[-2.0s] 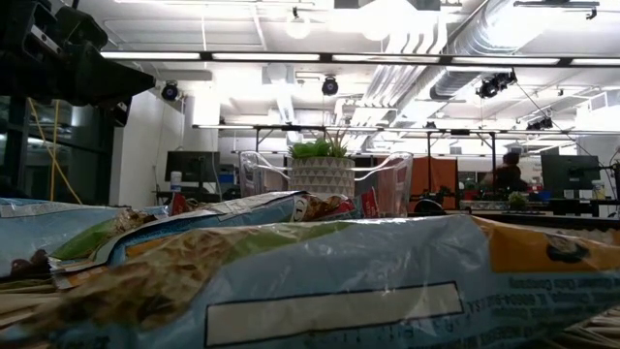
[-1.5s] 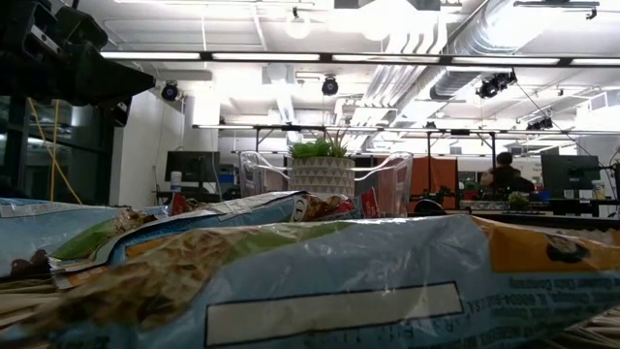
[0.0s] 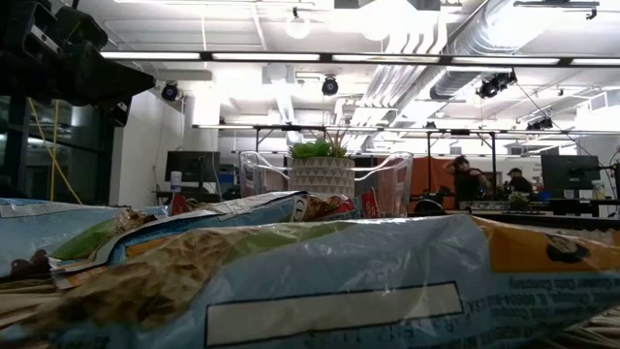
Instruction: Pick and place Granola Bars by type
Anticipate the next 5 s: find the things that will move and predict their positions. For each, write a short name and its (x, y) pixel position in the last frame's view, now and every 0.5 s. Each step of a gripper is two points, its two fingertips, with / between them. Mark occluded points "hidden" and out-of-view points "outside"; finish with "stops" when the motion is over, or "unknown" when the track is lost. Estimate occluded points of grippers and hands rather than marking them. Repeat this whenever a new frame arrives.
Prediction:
right gripper: outside outside outside outside outside (419, 176)/(591, 131) (388, 209)/(496, 198) (396, 241)/(521, 252) (391, 240)/(519, 249) (396, 256)/(519, 295) (427, 275)/(547, 322)

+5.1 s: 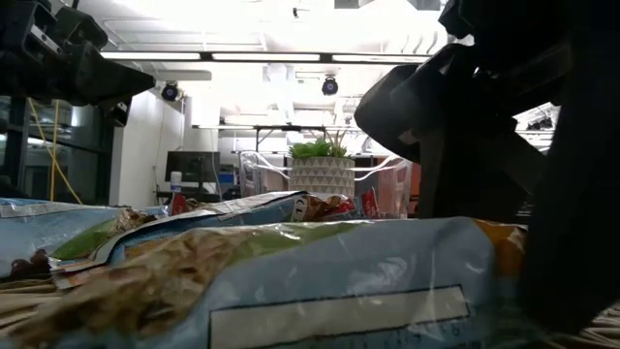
blue granola bar with orange label: (331, 289) (320, 262) (308, 235) (298, 213) hidden hidden hidden hidden hidden hidden hidden
right gripper: (433, 279)/(552, 328) (427, 261)/(524, 304) (421, 243)/(495, 281) (417, 228)/(473, 262) outside outside outside outside outside outside outside

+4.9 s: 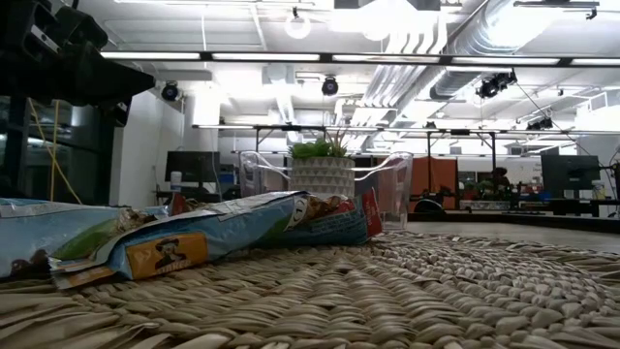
right gripper: outside outside outside outside outside outside outside outside (311, 23)/(319, 27) (255, 70)/(262, 76) (222, 131)/(229, 137)

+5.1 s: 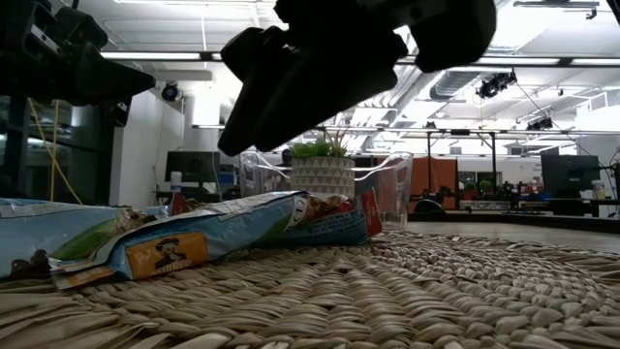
blue granola bar with orange label: (199, 235) (199, 235) (199, 235) (199, 235) (199, 220) (199, 149) (199, 78) (199, 35) hidden hidden hidden
right gripper: (222, 146)/(230, 153) (217, 171)/(244, 180) (213, 200)/(263, 210) (217, 214)/(264, 227) (228, 216)/(264, 230) (232, 151)/(261, 160) (237, 86)/(258, 89) (240, 47)/(256, 47) outside outside outside

